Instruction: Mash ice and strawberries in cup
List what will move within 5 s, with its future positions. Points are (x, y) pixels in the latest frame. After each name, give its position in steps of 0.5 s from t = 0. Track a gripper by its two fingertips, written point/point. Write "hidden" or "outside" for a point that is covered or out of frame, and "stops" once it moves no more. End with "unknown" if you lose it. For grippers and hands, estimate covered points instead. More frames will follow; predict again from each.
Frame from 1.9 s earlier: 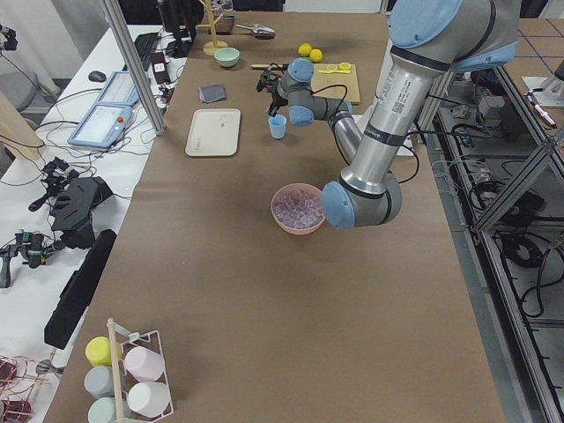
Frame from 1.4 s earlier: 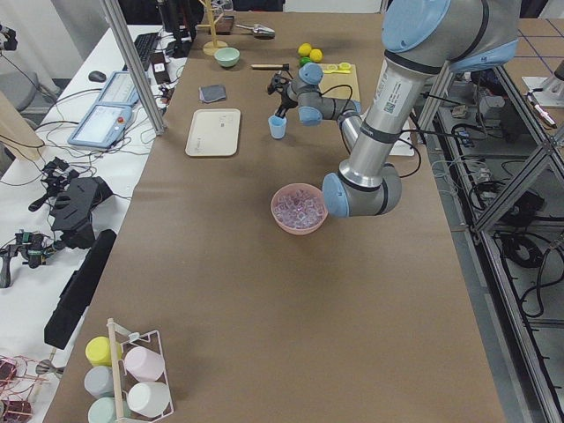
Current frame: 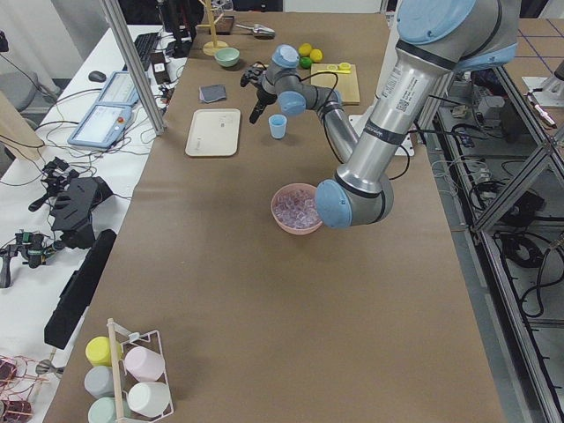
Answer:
robot's left gripper: (252, 123)/(262, 108) (227, 150)/(237, 134) (212, 184)/(222, 165) (209, 224)/(223, 202) (215, 237)/(228, 215) stops
robot's right gripper: (263, 15)/(263, 9) (257, 31)/(256, 24) (256, 51)/(254, 43) (258, 69)/(256, 60) (264, 84)/(261, 75) (268, 94)/(264, 84) (268, 94)/(265, 86) (271, 93)/(268, 85) (270, 92)/(268, 87) (265, 84)/(264, 81) (264, 80)/(264, 78)

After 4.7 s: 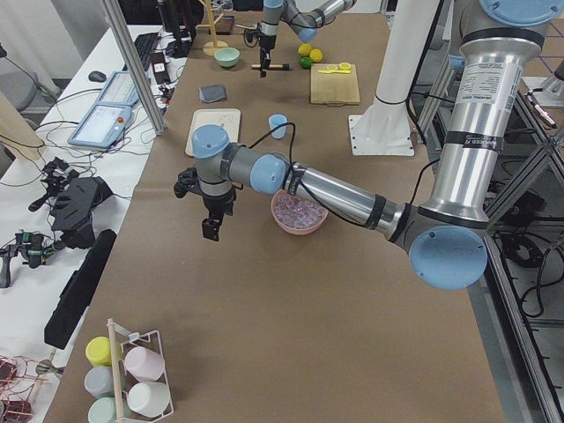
red strawberry: (263, 75) (270, 87) (278, 100) hidden hidden hidden hidden hidden hidden hidden hidden
robot's left gripper: (216, 240)/(229, 216) (216, 240)/(230, 216) (218, 242)/(231, 218) (221, 248)/(234, 224) (223, 251)/(235, 227) (223, 252)/(235, 228) (223, 252)/(235, 228) (221, 249)/(233, 225) (220, 246)/(232, 222) stops
robot's right gripper: (263, 78)/(262, 75) (269, 90)/(268, 88) (280, 106)/(280, 103) (281, 112)/(280, 109) (281, 116)/(280, 113) (279, 117)/(279, 113) (277, 118)/(277, 111) (271, 102)/(272, 94) (262, 68)/(265, 61) (254, 62)/(257, 53) (251, 65)/(254, 56)

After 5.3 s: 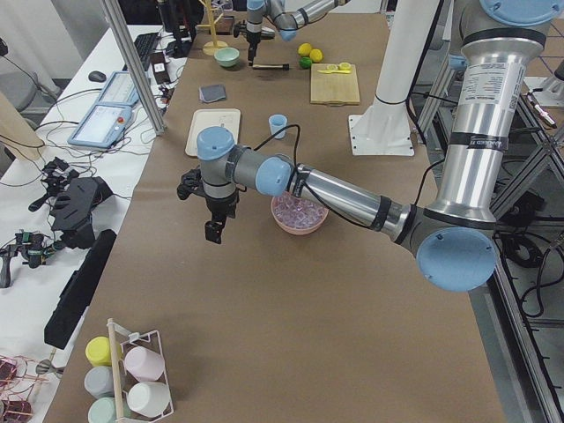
metal muddler with black tip: (271, 67) (271, 67) (270, 67) (269, 66) (267, 65) (259, 57) (259, 61) (258, 64) (259, 69) (261, 77) (264, 85)
robot's left gripper: (218, 242)/(231, 219) (217, 243)/(230, 220) (216, 242)/(230, 219) (216, 242)/(230, 219) (216, 240)/(230, 217) (220, 240)/(233, 217) (228, 257)/(239, 232) (237, 278)/(245, 250) (243, 289)/(249, 260) (245, 295)/(250, 265) (248, 300)/(252, 270)
robot's right gripper: (251, 68)/(254, 59) (254, 72)/(256, 63) (255, 73)/(257, 64) (255, 72)/(256, 68) (251, 70)/(251, 67) (242, 59)/(243, 57) (240, 54)/(240, 53) (236, 53)/(234, 53) (245, 56)/(243, 56) (260, 70)/(256, 69) (257, 75)/(253, 74)

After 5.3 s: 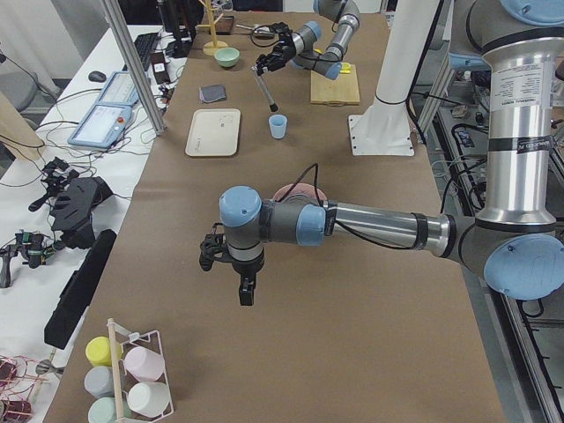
metal muddler with black tip: (265, 89) (268, 96) (270, 103) (272, 108) (271, 108) (265, 99) (263, 96) (268, 102) (268, 100) (266, 96) (264, 88)
robot's right gripper: (257, 75)/(252, 74) (258, 83)/(254, 81) (261, 92)/(257, 90) (263, 99)/(259, 97) (262, 97)/(258, 95) (254, 82)/(250, 80) (254, 81)/(250, 80) (259, 90)/(255, 88) (261, 98)/(257, 96) (259, 95)/(256, 93) (254, 72)/(250, 71)

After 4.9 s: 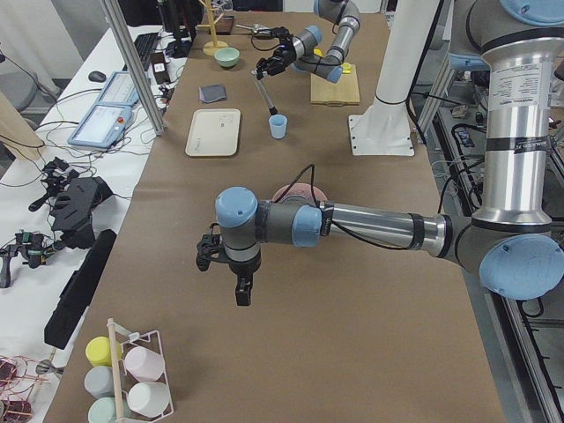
metal muddler with black tip: (265, 93) (262, 75) (258, 57) (255, 39) (262, 47) (271, 56) (273, 61) (273, 63) stops
robot's left gripper: (246, 302)/(251, 272) (243, 299)/(249, 269) (234, 290)/(242, 261) (228, 286)/(237, 258) (223, 281)/(235, 255) (222, 279)/(235, 254) (222, 279)/(235, 254) (222, 278)/(235, 253) (217, 275)/(230, 250) (218, 277)/(232, 253) (228, 294)/(240, 266)
robot's right gripper: (256, 79)/(252, 77) (243, 64)/(239, 61) (223, 46)/(221, 43) (237, 42)/(236, 39) (249, 53)/(250, 50) (255, 62)/(256, 59) (258, 68)/(259, 65) (257, 71)/(257, 67) (252, 66)/(253, 58) (258, 33)/(258, 22) (278, 7)/outside

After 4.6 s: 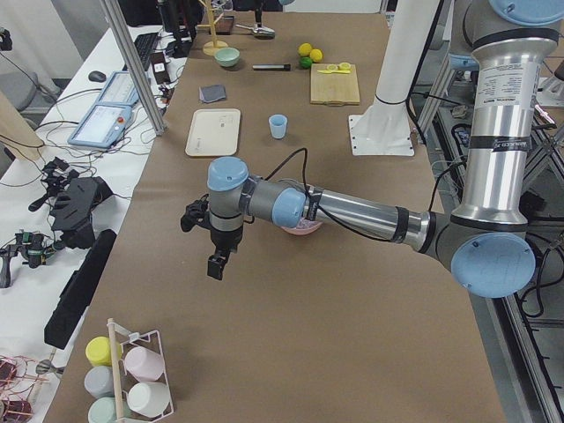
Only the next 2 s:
robot's left gripper: (218, 278)/(233, 254) (231, 296)/(242, 268) (241, 303)/(249, 273) (245, 307)/(253, 276) (245, 308)/(253, 277)
robot's right gripper: (261, 28)/(261, 18) (281, 5)/outside (292, 2)/outside (295, 0)/outside outside

